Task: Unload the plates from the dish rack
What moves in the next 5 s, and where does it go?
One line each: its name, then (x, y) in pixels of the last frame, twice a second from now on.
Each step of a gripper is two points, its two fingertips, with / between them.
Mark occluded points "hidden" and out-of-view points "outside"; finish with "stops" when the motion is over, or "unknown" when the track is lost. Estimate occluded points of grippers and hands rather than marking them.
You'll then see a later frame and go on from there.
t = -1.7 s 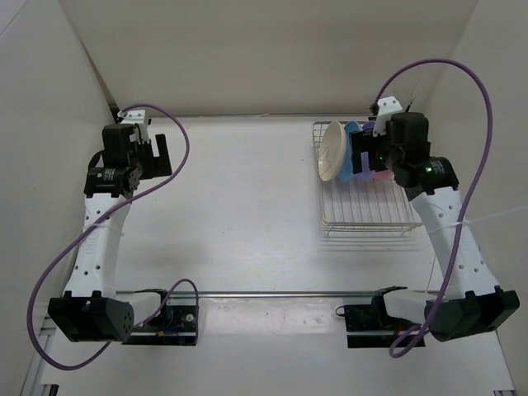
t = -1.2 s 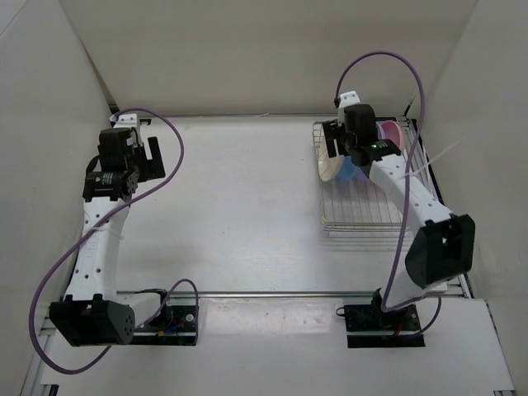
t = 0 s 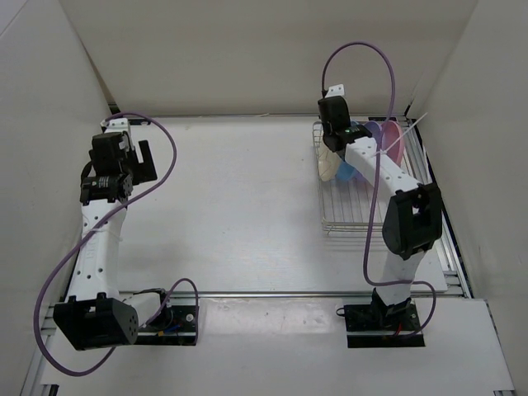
cream plate: (332, 151) (330, 150) (330, 149) (333, 147) (339, 136) (342, 119) (325, 133) (300, 173) (296, 172) (292, 172) (288, 171)
robot's left gripper: (117, 175)/(148, 169) (117, 175)/(148, 170) (119, 175)/(149, 170) (119, 175)/(150, 170) (121, 175)/(151, 170) (122, 176)/(152, 171) (172, 153)/(195, 157) (236, 156)/(245, 165) (261, 155)/(268, 163) (265, 158)/(268, 162) (264, 158)/(264, 158)
robot's right gripper: (339, 135)/(343, 134) (346, 135)/(346, 135) (348, 132)/(348, 132) (350, 128)/(350, 128) (355, 118)/(355, 118) (366, 103)/(366, 103) (352, 117)/(352, 117) (322, 147)/(322, 147) (316, 146)/(316, 146) (316, 145)/(316, 145) (311, 146)/(324, 138)

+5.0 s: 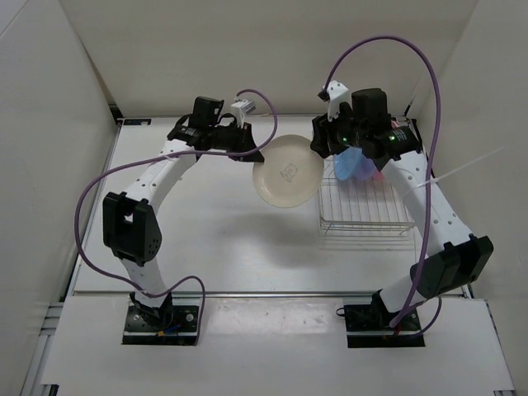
cream plate: (288, 171) (246, 169) (224, 170) stops
blue plate: (350, 151) (350, 151) (350, 151) (350, 151) (350, 151) (351, 150) (352, 149) (357, 145) (356, 134) (335, 124) (307, 144)
robot's left gripper: (263, 159)/(263, 159) (202, 162)/(203, 162) (201, 174)/(201, 174) (196, 176)/(214, 168) (167, 159)/(191, 156) (155, 164)/(182, 162) (147, 166)/(173, 163) (148, 166)/(173, 163) (154, 168)/(179, 164) (189, 160)/(207, 162) (247, 146)/(259, 154)
robot's right gripper: (312, 146)/(325, 138) (343, 137)/(359, 132) (349, 133)/(368, 128) (355, 134)/(373, 129) (357, 140)/(367, 136) (366, 134)/(367, 133) (368, 132)/(368, 132) (368, 123)/(368, 123) (373, 112)/(373, 112) (366, 103)/(366, 103) (332, 127)/(332, 127)

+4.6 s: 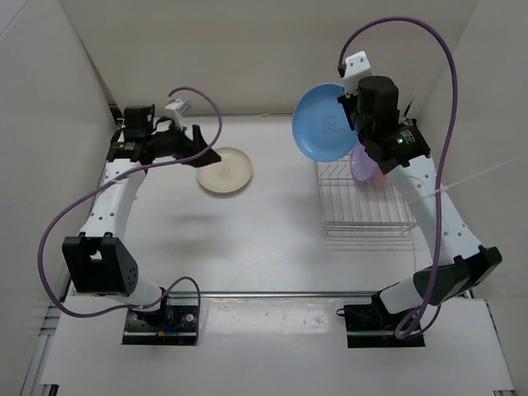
blue plate: (327, 122) (301, 151) (294, 160) (293, 165) (294, 165) (280, 166) (225, 154) (223, 164) (224, 160) (225, 166) (226, 168)
robot's left gripper: (206, 152)/(221, 158) (249, 149)/(261, 156) (259, 147)/(268, 153) (263, 151)/(263, 151) (266, 153)/(267, 153) (256, 160)/(256, 160) (193, 157)/(194, 157) (196, 170)/(197, 170) (198, 165)/(199, 165) (200, 170)/(200, 170) (198, 171)/(202, 169)
robot's right gripper: (360, 105)/(360, 105) (329, 129)/(329, 129) (319, 138)/(319, 138) (318, 140)/(318, 140) (318, 139)/(318, 139) (317, 140)/(335, 130) (338, 137)/(359, 130) (339, 136)/(359, 128) stops

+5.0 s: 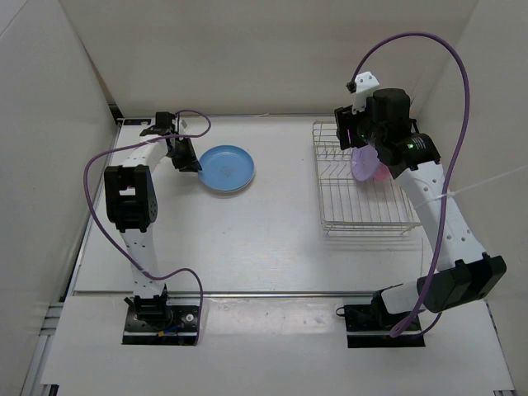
purple plate: (369, 151) (369, 151) (369, 151) (369, 151) (369, 151) (369, 151) (369, 150) (372, 147) (375, 134) (344, 136) (307, 153)
robot's left gripper: (198, 171)/(202, 169) (189, 176)/(210, 168) (160, 163)/(187, 161) (157, 171)/(184, 169) (158, 171)/(184, 169) (157, 171)/(183, 169) (157, 172)/(182, 169) (158, 172)/(183, 169) (162, 175)/(186, 172) (193, 168)/(210, 169) (259, 161)/(269, 167)
robot's right gripper: (338, 133)/(358, 126) (345, 133)/(366, 126) (359, 141)/(375, 135) (368, 133)/(385, 127) (382, 134)/(388, 132) (384, 134)/(385, 134) (385, 133)/(385, 133) (383, 128)/(383, 128) (392, 115)/(392, 115) (367, 111)/(367, 111) (327, 133)/(327, 133)

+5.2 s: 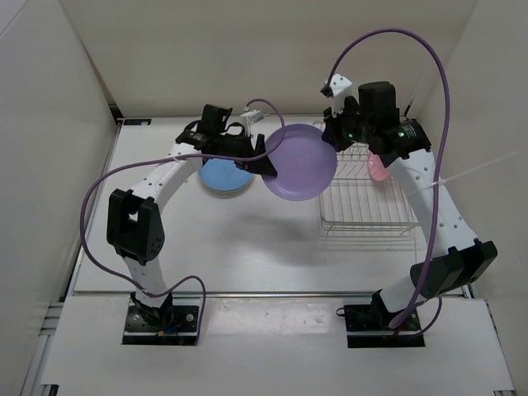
purple plate: (299, 162) (298, 163) (297, 163) (279, 156) (251, 153) (223, 155) (220, 155) (226, 162) (226, 167) stops
robot's left gripper: (266, 169)/(277, 173) (265, 158)/(275, 163) (267, 156)/(270, 157) (258, 154)/(258, 154) (188, 146)/(188, 146) (190, 169)/(191, 169) (199, 166)/(199, 165) (199, 170)/(202, 168) (197, 175)/(209, 167) (189, 177)/(209, 166) (157, 149)/(183, 142)
robot's right gripper: (323, 136)/(323, 136) (322, 138)/(322, 138) (322, 139)/(322, 139) (312, 145)/(330, 133) (324, 139)/(346, 129) (330, 136)/(353, 126) (330, 136)/(353, 126) (331, 136)/(354, 125) (330, 136)/(353, 125) (339, 138)/(365, 127) (377, 136)/(399, 128)

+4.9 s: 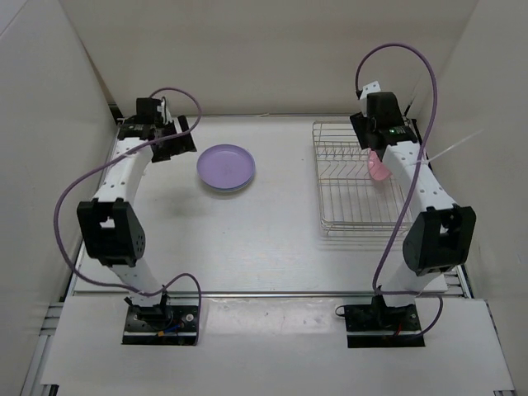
pink plate: (387, 151) (387, 151) (387, 151) (387, 150) (388, 146) (394, 137) (393, 126) (333, 140) (309, 171) (304, 172) (303, 172)
robot's left gripper: (171, 158)/(195, 150) (146, 161)/(174, 157) (144, 162)/(171, 157) (140, 163)/(167, 157) (141, 163)/(167, 156) (143, 163)/(169, 156) (155, 162)/(180, 157) (239, 159)/(251, 168) (265, 153)/(278, 162) (273, 153)/(280, 158) (275, 154)/(275, 154)
robot's right gripper: (371, 138)/(396, 129) (392, 130)/(407, 125) (396, 133)/(402, 131) (403, 133)/(403, 133) (403, 130)/(403, 130) (409, 122)/(409, 122) (423, 107)/(423, 107) (368, 115)/(368, 115) (335, 143)/(335, 143) (329, 145)/(329, 145) (327, 144)/(327, 144)

